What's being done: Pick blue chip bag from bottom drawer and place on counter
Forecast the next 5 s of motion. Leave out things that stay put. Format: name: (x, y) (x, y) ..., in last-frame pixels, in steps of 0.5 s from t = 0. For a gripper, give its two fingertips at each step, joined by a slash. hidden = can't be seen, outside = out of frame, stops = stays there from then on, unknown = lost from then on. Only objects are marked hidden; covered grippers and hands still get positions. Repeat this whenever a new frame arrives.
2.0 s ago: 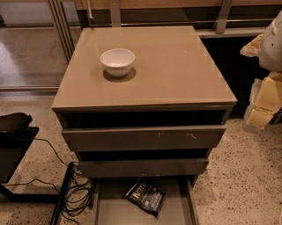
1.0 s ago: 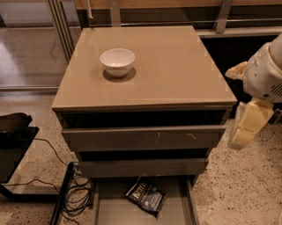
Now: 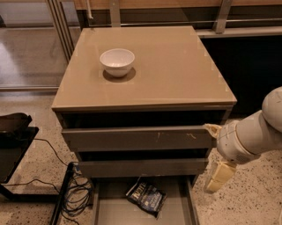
robot gripper: (204, 126)/(208, 191) (201, 128)/(206, 193) (192, 140)/(198, 202) (186, 154)/(191, 212) (182, 167)/(187, 222) (182, 170)/(182, 221) (179, 171)/(179, 221) (176, 173)/(173, 219) (172, 176)/(167, 219) (168, 179)/(163, 219) (165, 180)/(159, 219)

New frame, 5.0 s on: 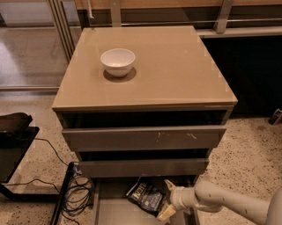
blue chip bag: (146, 197) (146, 197) (146, 197) (146, 198) (145, 200) (146, 201) (147, 202) (148, 202) (151, 204) (157, 205) (165, 202)
robot gripper: (165, 180)/(159, 219) (160, 182)/(155, 220) (155, 184)/(148, 219) (153, 184)/(144, 217) (151, 187)/(142, 214) (148, 191)/(143, 209) (145, 196)/(144, 203) (145, 197)/(144, 202) (148, 198)/(147, 203) (155, 199)/(154, 203) (163, 196)/(162, 201)

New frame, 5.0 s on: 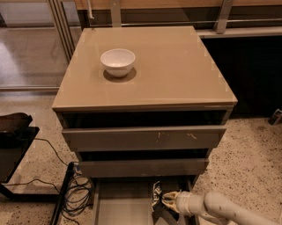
blue chip bag: (165, 202) (169, 191) (172, 183) (175, 177) (177, 169) (179, 160) (177, 149) (177, 134) (182, 122) (185, 107) (184, 87)
robot gripper: (163, 196)/(162, 201) (167, 185)/(166, 191) (170, 178)/(169, 184) (172, 172)/(172, 178) (175, 163)/(174, 170) (176, 153)/(176, 161) (174, 142)/(174, 151) (174, 127)/(174, 136) (178, 115)/(178, 124) (181, 101)/(181, 109) (181, 81)/(181, 88)

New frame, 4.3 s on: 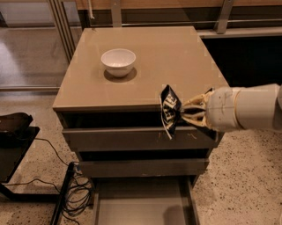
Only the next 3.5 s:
blue chip bag: (185, 114) (184, 94) (184, 74) (183, 61) (181, 65) (180, 67) (182, 66) (184, 65)
robot gripper: (181, 108)/(181, 116) (181, 87)/(181, 95) (180, 67)/(180, 75) (180, 55)/(180, 62) (179, 58)/(178, 65) (180, 57)/(178, 70) (185, 47)/(179, 80) (190, 38)/(180, 89)

